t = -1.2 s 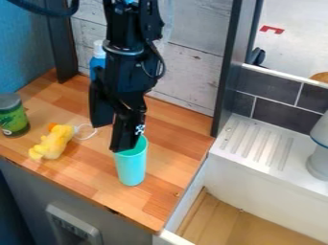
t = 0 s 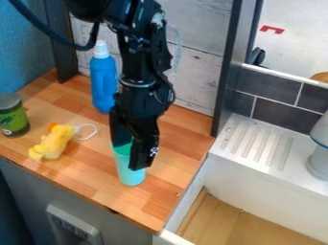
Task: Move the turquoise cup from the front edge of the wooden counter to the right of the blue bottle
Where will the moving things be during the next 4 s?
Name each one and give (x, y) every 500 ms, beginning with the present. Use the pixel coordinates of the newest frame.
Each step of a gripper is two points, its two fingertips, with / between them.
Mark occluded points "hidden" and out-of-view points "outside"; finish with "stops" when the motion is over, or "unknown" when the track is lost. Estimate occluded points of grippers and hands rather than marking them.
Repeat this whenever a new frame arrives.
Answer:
turquoise cup: (130, 160) (128, 160) (123, 161) (124, 151) (136, 104) (148, 107) (161, 110) (165, 113) (163, 117)
black robot gripper: (121, 144)/(139, 167) (122, 155)/(136, 174) (122, 162)/(129, 174) (127, 154)/(131, 160) (140, 110)/(143, 117) (153, 111)/(156, 118) (165, 113)/(168, 119) (158, 102)/(167, 111) (137, 82)/(157, 97)

